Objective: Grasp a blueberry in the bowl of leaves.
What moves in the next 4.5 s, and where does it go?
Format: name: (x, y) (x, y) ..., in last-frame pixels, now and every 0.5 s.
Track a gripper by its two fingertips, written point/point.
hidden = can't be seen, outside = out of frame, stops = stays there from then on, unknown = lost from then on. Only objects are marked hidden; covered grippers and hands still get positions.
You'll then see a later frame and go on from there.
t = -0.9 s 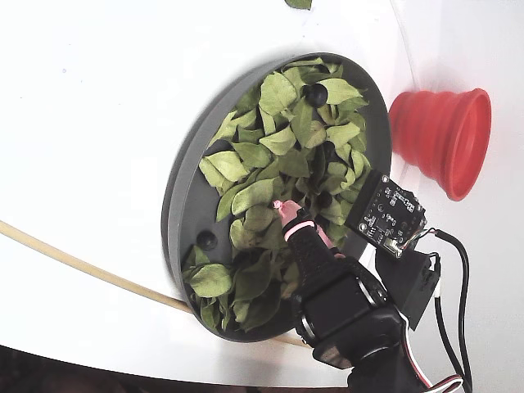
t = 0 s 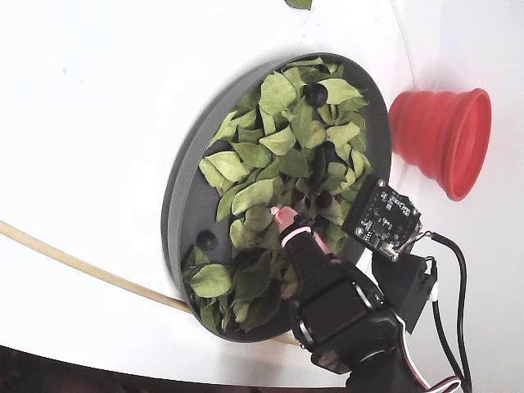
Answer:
gripper: (301, 229)/(293, 221) (276, 245)/(268, 237) (254, 251)/(245, 242) (240, 251)/(230, 242) (222, 253)/(212, 244) (215, 253)/(205, 244) (219, 246)/(209, 237) (218, 246)/(213, 241) (218, 246)/(216, 244) (244, 236)/(241, 234)

